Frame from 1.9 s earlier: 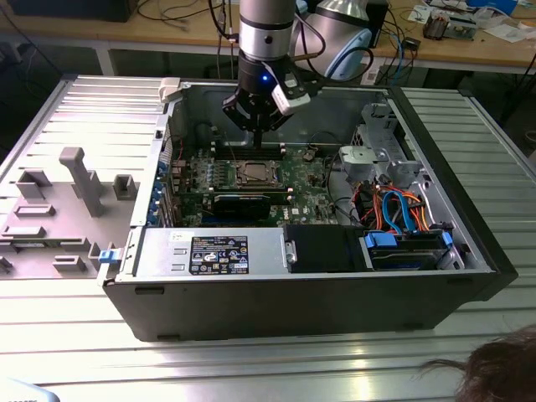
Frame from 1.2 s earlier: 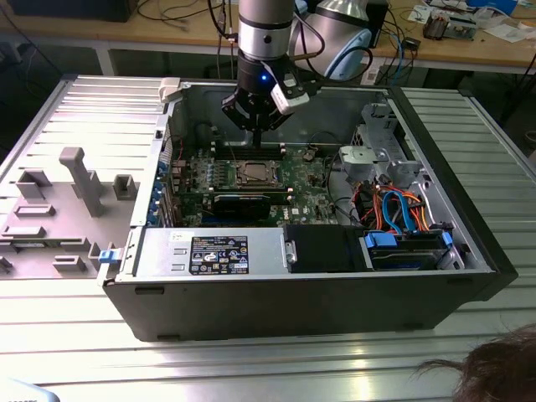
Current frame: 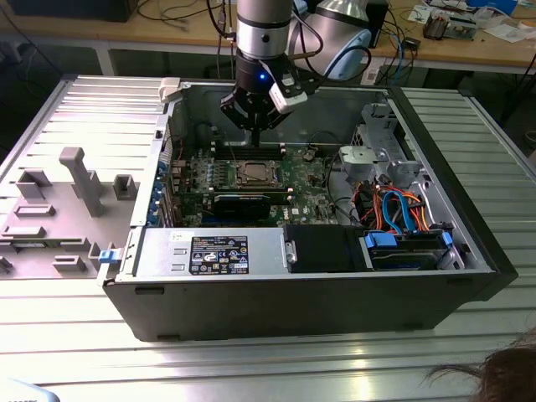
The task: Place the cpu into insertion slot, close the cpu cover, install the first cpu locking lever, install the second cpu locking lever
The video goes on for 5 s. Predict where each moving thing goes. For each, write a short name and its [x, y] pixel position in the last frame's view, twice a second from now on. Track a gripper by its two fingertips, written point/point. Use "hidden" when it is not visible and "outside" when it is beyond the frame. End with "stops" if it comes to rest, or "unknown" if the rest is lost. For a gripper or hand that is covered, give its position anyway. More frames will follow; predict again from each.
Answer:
gripper: [255, 145]/[254, 145] [254, 144]/[254, 144] [254, 142]/[254, 142] [254, 141]/[254, 141] [254, 139]/[253, 139] [253, 138]/[253, 138] [249, 138]/[249, 138] [241, 138]/[241, 138] [237, 136]/[237, 136] [231, 133]/[231, 133] [225, 133]/[224, 133]

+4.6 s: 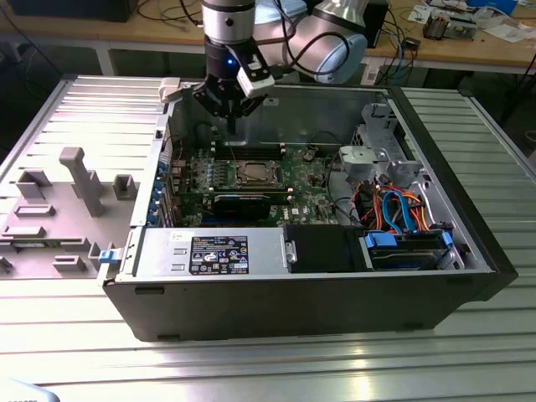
gripper: [230, 133]/[230, 133] [223, 133]/[223, 133] [218, 134]/[218, 134] [219, 137]/[218, 137] [220, 137]/[220, 137] [222, 137]/[222, 137] [224, 138]/[224, 138] [225, 138]/[225, 138] [226, 139]/[226, 139] stops

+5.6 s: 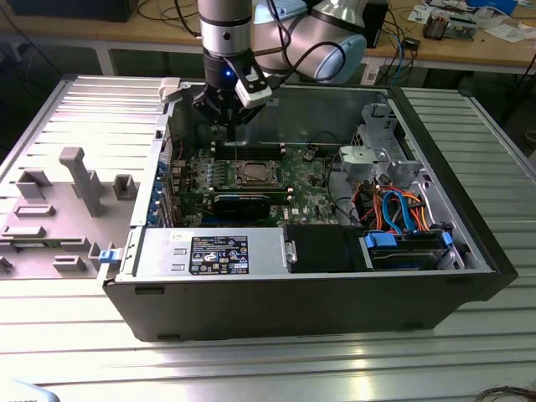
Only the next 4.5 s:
metal CPU locking lever: [236, 146] [241, 147] [245, 149] [249, 151] stops
gripper: [232, 141]/[232, 141] [234, 141]/[234, 141] [236, 142]/[236, 142] [237, 143]/[237, 143] [237, 145]/[237, 145] [238, 147]/[237, 147] [238, 148]/[237, 148] [238, 151]/[237, 151] [239, 153]/[239, 153] [241, 154]/[241, 154]

